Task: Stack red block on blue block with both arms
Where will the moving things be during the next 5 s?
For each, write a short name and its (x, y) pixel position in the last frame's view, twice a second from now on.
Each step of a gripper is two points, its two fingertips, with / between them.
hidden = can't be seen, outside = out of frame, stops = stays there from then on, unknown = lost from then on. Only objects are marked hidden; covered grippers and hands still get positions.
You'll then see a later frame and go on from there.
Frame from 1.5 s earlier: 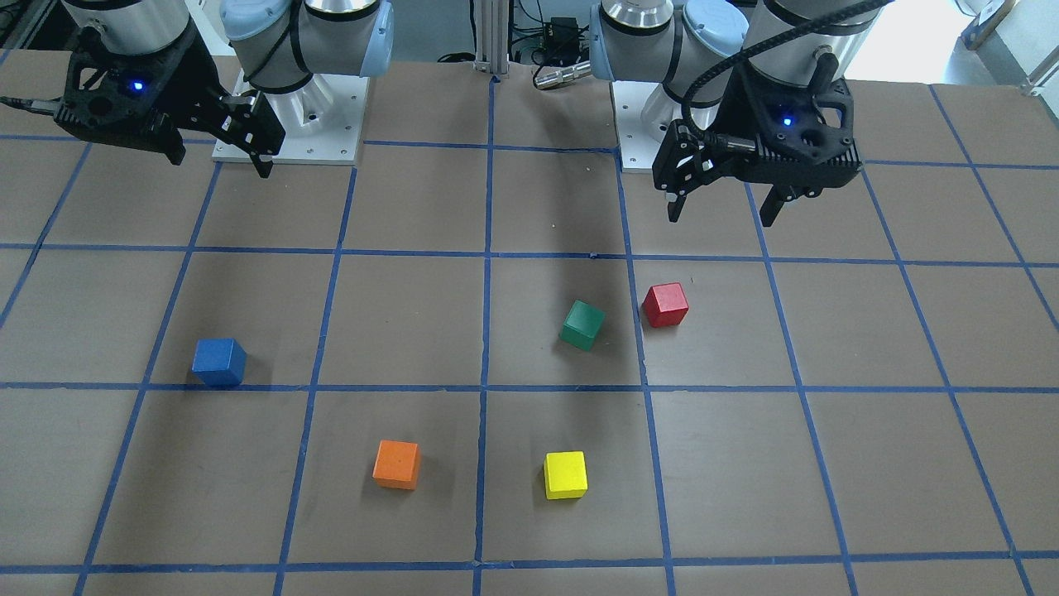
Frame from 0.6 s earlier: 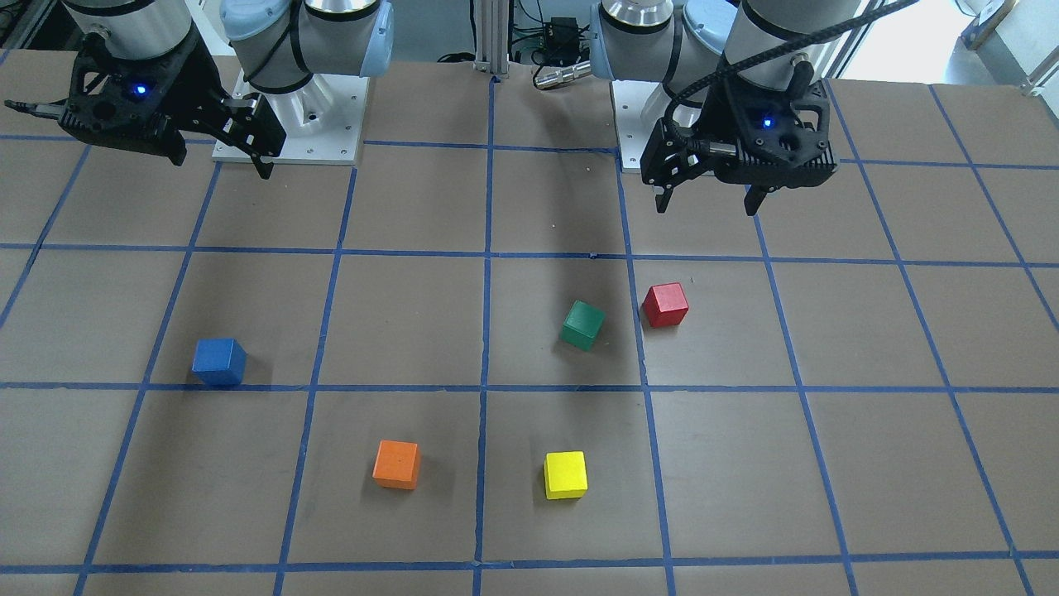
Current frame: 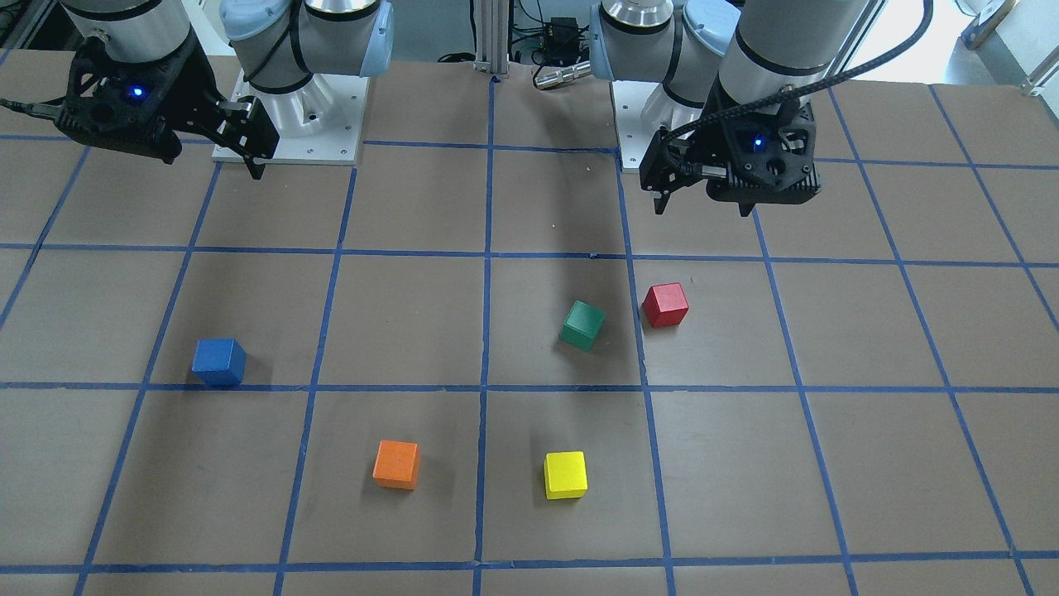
red block: (665, 305) (665, 305) (665, 305) (665, 305) (665, 305) (665, 320) (582, 340) (506, 362) (485, 377) stops
robot's left gripper: (738, 212)/(662, 211) (727, 262)/(659, 259) (709, 292)/(652, 291) (695, 301)/(643, 301) (682, 302)/(649, 302) (681, 317)/(647, 316) (591, 331)/(553, 328) (524, 359)/(488, 354) (502, 375)/(468, 369) (510, 374)/(456, 364) (588, 349)/(519, 337)

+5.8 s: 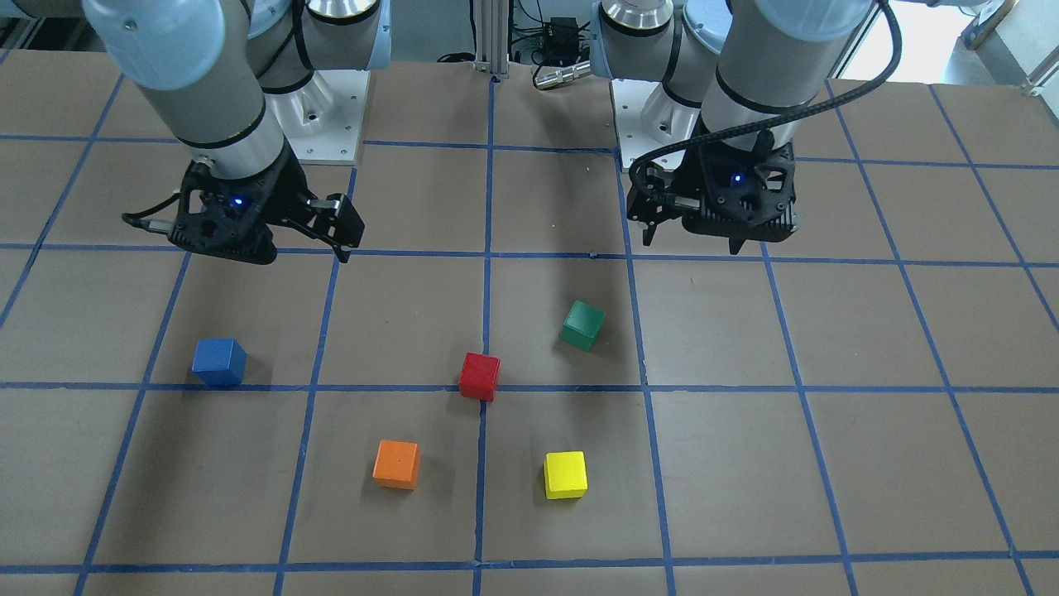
red block: (480, 376) (480, 376) (480, 376) (480, 376) (480, 376) (480, 376) (476, 372) (469, 367) (453, 360) (366, 335) (282, 342)
robot's left gripper: (728, 249)/(649, 240) (738, 230)/(659, 223) stops
robot's right gripper: (345, 255)/(273, 243) (424, 299)/(358, 284) (473, 329)/(411, 313) (496, 352)/(437, 338) (507, 360)/(448, 348) (508, 361)/(451, 349) (506, 364)/(452, 352) (496, 364)/(463, 357) (478, 347)/(443, 339) (393, 323)/(353, 316) (288, 326)/(246, 324)

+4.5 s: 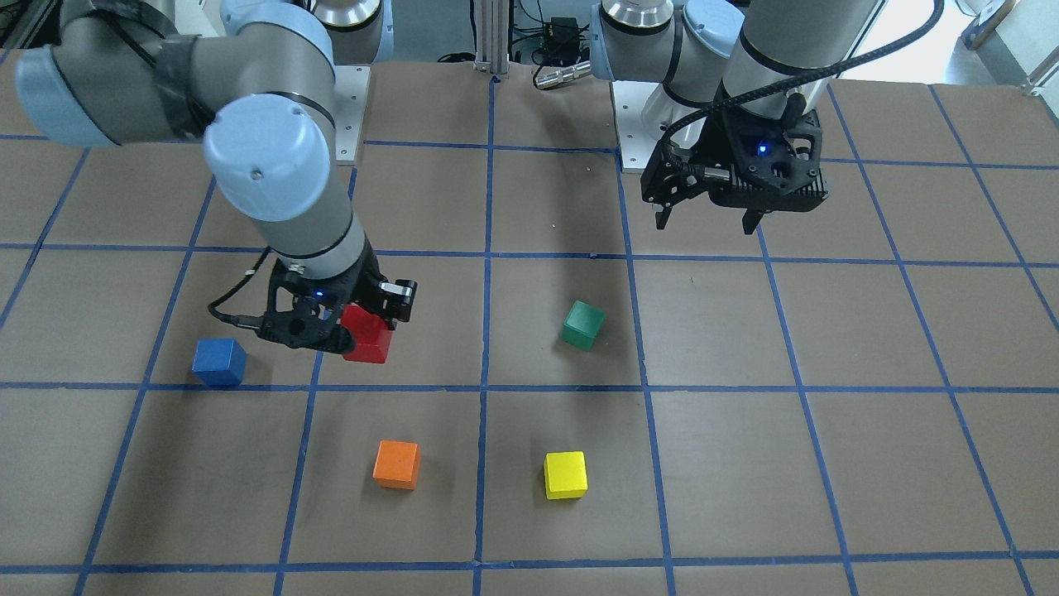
red block: (366, 334) (282, 342) (200, 349) stops
robot's right gripper: (393, 322)/(352, 315) (287, 326)/(245, 324) (228, 332)/(189, 332) (218, 331)/(178, 332) (224, 334)/(186, 335) (226, 337)/(189, 338) (229, 335)/(192, 335) (225, 334)/(188, 333) (224, 333)/(186, 332) (225, 333)/(187, 332) (234, 331)/(170, 330)

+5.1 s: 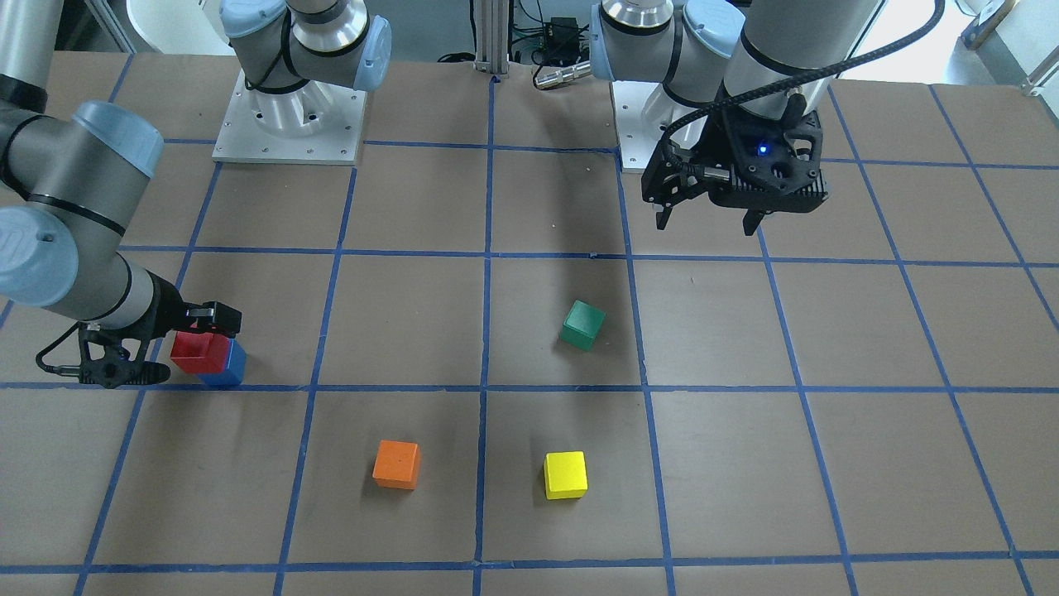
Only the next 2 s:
robot's right gripper: (232, 331)/(168, 330) (200, 322)/(128, 319) (181, 272)/(102, 263) (200, 242)/(120, 229) (256, 214)/(175, 201)

